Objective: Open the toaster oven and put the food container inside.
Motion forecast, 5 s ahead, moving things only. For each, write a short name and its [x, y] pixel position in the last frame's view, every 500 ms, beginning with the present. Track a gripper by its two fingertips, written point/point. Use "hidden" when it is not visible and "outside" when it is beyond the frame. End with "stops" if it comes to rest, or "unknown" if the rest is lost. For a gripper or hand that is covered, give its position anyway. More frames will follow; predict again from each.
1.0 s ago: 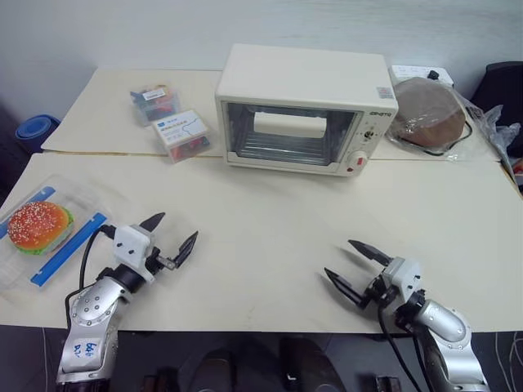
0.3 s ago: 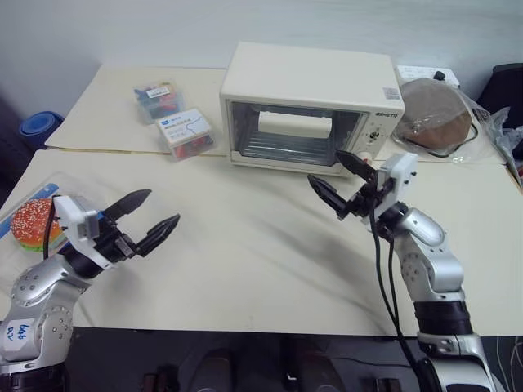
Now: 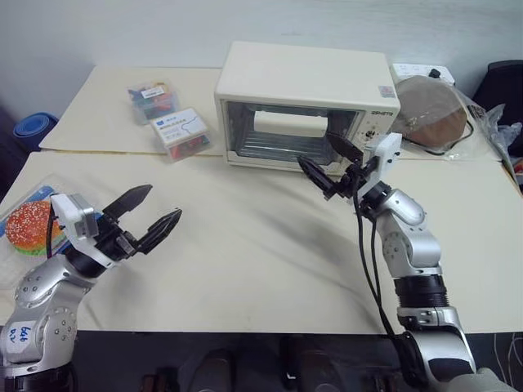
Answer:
glass toaster oven door with white handle: [288, 136] [278, 170] [277, 174] [276, 190] [275, 203] stops
clear food container with blue clips and burger: [47, 231] [47, 231] [47, 231] [47, 231] [47, 231] [47, 231] [45, 233] [42, 238] [89, 216] [276, 179] [273, 180]
left gripper: [152, 185]/[181, 210] [151, 180]/[180, 201] [205, 127]/[208, 131] [226, 164]/[228, 166] [242, 197]/[245, 202] outside outside outside outside [221, 168]/[222, 171] [234, 154]/[235, 158]
right gripper: [297, 156]/[325, 132] [287, 218]/[311, 184] [285, 226]/[309, 189] [323, 234]/[348, 200] [351, 239]/[378, 207] [310, 243]/[325, 198] [286, 246]/[294, 194] [288, 247]/[296, 197] [301, 244]/[312, 195] [345, 249]/[366, 211] [341, 244]/[367, 205]

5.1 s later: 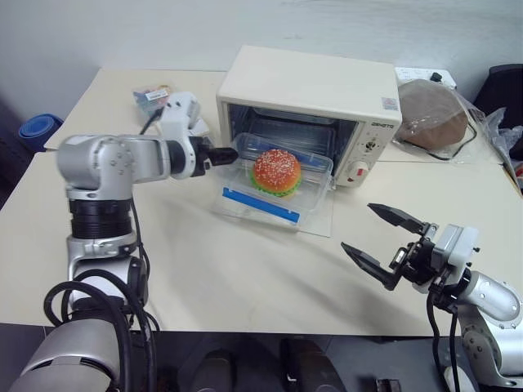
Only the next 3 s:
glass toaster oven door with white handle: [275, 203] [275, 203] [275, 203] [275, 203] [277, 179] [279, 156] [284, 139]
clear food container with blue clips and burger: [273, 180] [275, 166] [283, 149] [286, 134] stops
left gripper: [236, 151]/[238, 155] [231, 145]/[233, 149] [242, 149]/[244, 152] [249, 155]/[252, 158] [212, 156]/[224, 167] [175, 156]/[196, 176] [154, 158]/[181, 185]
right gripper: [341, 243]/[368, 204] [318, 218]/[336, 190] [299, 188]/[309, 174] [286, 161]/[289, 158] [303, 156]/[307, 153] [321, 150]/[324, 147] [337, 129]/[342, 126]

